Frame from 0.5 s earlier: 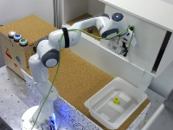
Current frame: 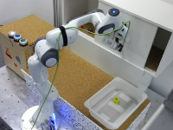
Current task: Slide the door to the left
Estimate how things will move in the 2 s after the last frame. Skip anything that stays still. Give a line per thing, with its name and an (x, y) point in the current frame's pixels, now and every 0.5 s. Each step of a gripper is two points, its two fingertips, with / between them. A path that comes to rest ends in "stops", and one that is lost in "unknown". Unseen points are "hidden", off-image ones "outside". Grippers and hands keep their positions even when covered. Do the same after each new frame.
white sliding cabinet door: (123, 35) (114, 30) (105, 26) (96, 21) (89, 18)
gripper: (119, 39)/(117, 38) (111, 35)/(108, 33) (101, 29)/(98, 28) (92, 25)/(89, 24) (84, 21)/(82, 20)

